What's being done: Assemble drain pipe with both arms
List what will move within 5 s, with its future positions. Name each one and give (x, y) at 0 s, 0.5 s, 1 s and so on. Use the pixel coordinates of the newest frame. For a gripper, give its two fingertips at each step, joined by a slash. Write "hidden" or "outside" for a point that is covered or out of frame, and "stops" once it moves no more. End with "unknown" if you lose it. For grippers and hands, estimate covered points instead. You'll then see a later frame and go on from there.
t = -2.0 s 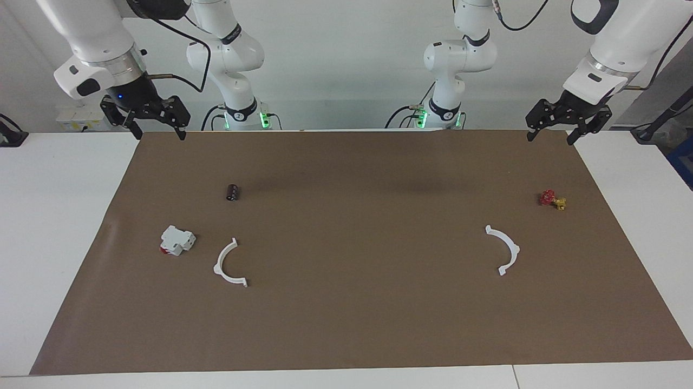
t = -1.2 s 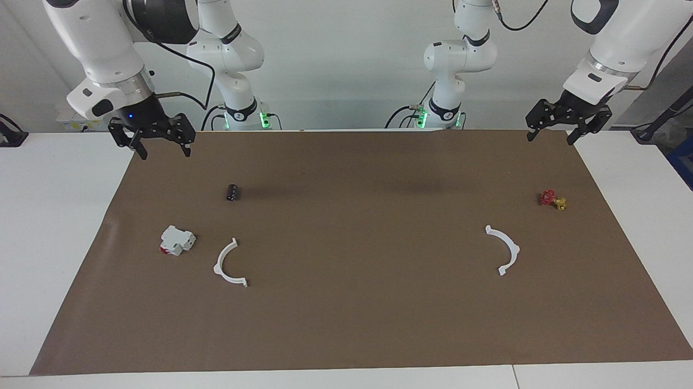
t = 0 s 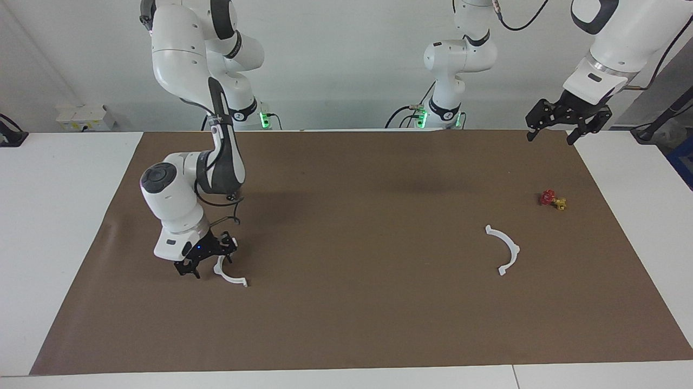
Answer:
white half-ring pipe clamp: (230, 263) (230, 263) (230, 263) (258, 237) (318, 219) (350, 218) (357, 221) stops
robot's right gripper: (198, 276)/(228, 262) (207, 278)/(229, 267) (215, 276)/(222, 272) (237, 246)/(245, 243) (306, 225)/(313, 224) (338, 224)/(344, 223) (344, 228)/(350, 227) (345, 226)/(351, 225) (344, 226)/(353, 225) (325, 229)/(355, 226) (243, 210)/(279, 212)

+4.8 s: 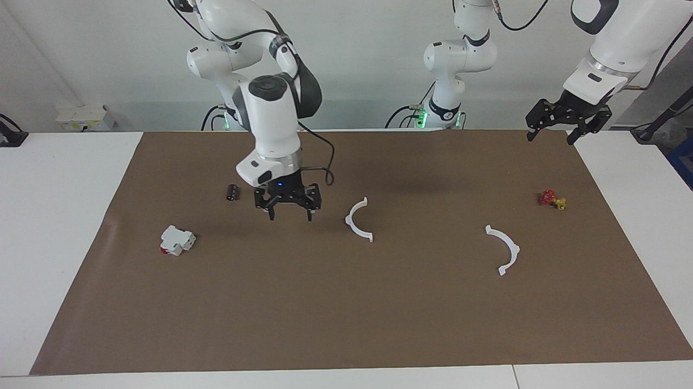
white half-ring pipe clamp: (505, 250) (505, 250) (505, 250) (505, 250) (505, 250) (505, 250) (505, 250) (505, 250) (505, 250) (503, 249) (488, 243)
robot's left gripper: (532, 138)/(570, 141) (532, 137)/(569, 140) (529, 137)/(565, 140) (517, 172)/(551, 174) (513, 211)/(545, 212) (506, 231)/(535, 232) (508, 248)/(535, 248) (510, 250)/(533, 250) (510, 250)/(529, 251) (511, 250)/(525, 250) (509, 249)/(516, 250)
robot's right gripper: (273, 218)/(308, 219) (184, 194)/(222, 197) (141, 158)/(180, 163) (138, 142)/(176, 147) (145, 143)/(183, 148) stops

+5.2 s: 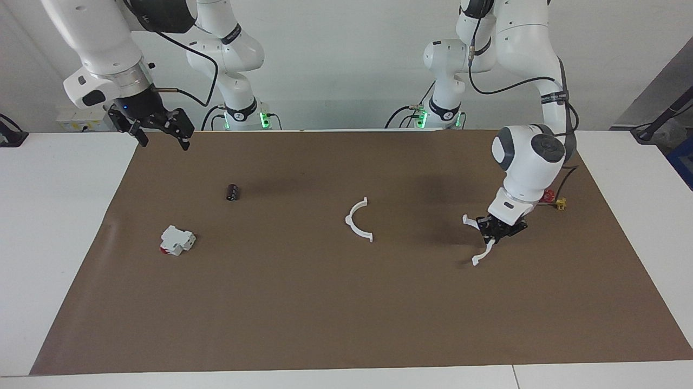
white half-ring pipe clamp: (481, 240) (435, 232) (404, 227) (387, 224) (382, 221) stops
robot's left gripper: (489, 242)/(495, 242) (440, 232)/(446, 232) (404, 226)/(410, 225) (390, 225)/(396, 224) (389, 222)/(395, 221) stops

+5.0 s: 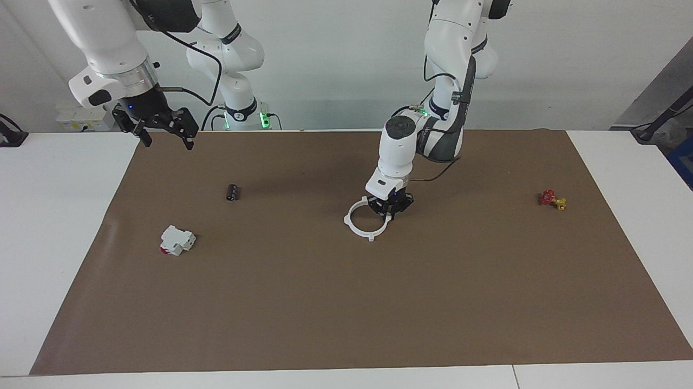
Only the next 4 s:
robot's left gripper: (385, 219)/(391, 218) (385, 219)/(391, 218) (375, 217)/(402, 214) (411, 206)/(441, 203) (471, 190)/(503, 190) (519, 174)/(554, 175) (541, 141)/(581, 142) (539, 136)/(578, 137) (539, 137)/(577, 136)

